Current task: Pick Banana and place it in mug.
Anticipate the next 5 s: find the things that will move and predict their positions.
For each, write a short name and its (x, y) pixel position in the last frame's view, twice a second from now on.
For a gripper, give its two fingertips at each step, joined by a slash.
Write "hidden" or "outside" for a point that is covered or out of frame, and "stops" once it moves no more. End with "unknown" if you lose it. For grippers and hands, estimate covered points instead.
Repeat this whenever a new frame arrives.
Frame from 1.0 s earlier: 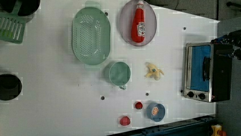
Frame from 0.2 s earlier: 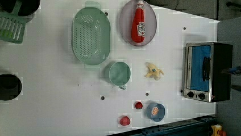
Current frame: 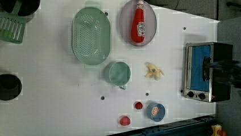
peeled yellow toy banana: (154, 71) (154, 71) (154, 71) (154, 71) (158, 71) (172, 71) (188, 71) (174, 76) (145, 78) (131, 76) (123, 75)
black robot gripper: (206, 65)/(213, 77) (171, 75)/(183, 80) (157, 75)/(167, 77) (153, 75)/(159, 76) (155, 75)/(158, 75) (168, 75)/(172, 76) (183, 76)/(187, 76) (170, 81)/(173, 82) (140, 82)/(144, 83) (127, 80)/(131, 81) (121, 78)/(124, 79)

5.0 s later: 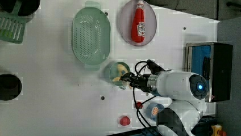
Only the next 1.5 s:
black robot gripper: (120, 78)/(124, 79) (136, 72)/(142, 77) (182, 63)/(189, 78) (208, 59)/(215, 78)

